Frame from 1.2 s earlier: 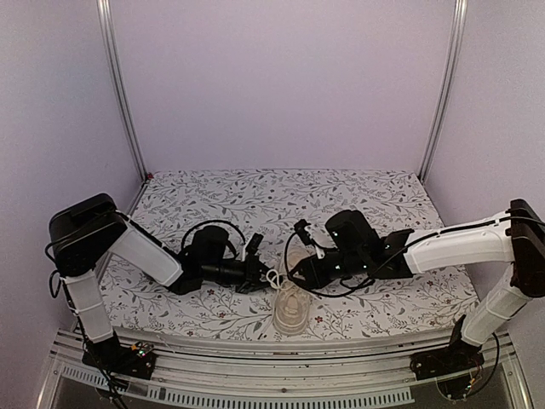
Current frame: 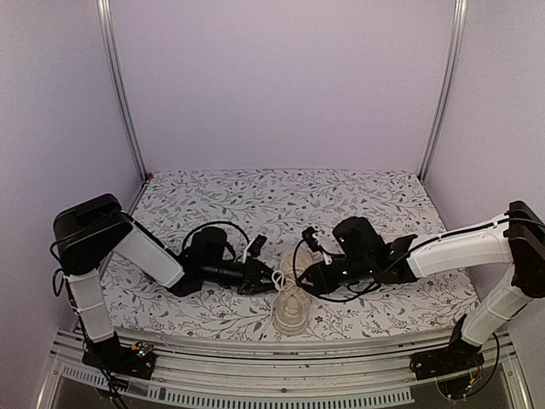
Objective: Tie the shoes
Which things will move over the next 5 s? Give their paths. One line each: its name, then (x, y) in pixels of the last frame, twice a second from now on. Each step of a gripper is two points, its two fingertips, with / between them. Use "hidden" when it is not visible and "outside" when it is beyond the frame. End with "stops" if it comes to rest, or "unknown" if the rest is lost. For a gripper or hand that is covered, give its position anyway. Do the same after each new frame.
robot's left gripper: (282, 284)/(284, 282) (287, 282)/(288, 281) (289, 281)/(289, 281) (286, 281)/(286, 281) (286, 281)/(286, 281) (286, 281)/(286, 281) (276, 285)/(276, 285) (264, 283)/(264, 283) (250, 280)/(250, 280) (246, 279)/(246, 279) (237, 278)/(244, 274)
robot's right gripper: (297, 283)/(306, 279) (298, 285)/(305, 282) (298, 286)/(304, 283) (283, 273)/(294, 267) (267, 273)/(277, 266) (275, 272)/(275, 271) (304, 270)/(305, 270) (323, 264)/(324, 264) (332, 263)/(333, 263) (336, 265)/(336, 265) (336, 259)/(351, 260)

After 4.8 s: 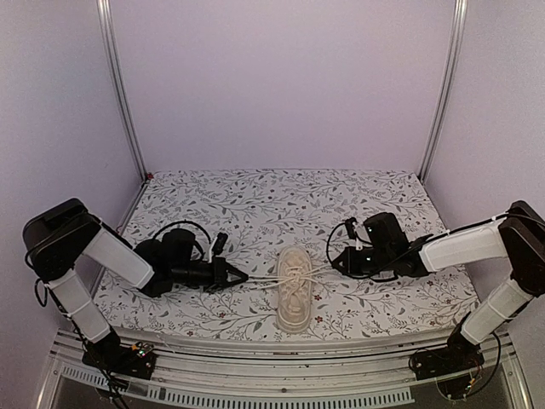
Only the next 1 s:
robot's left gripper: (246, 277)/(246, 277) (239, 245)/(252, 243) (138, 190)/(157, 181)
robot's right gripper: (335, 262)/(337, 263) (333, 246)/(355, 245) (388, 202)/(409, 209)

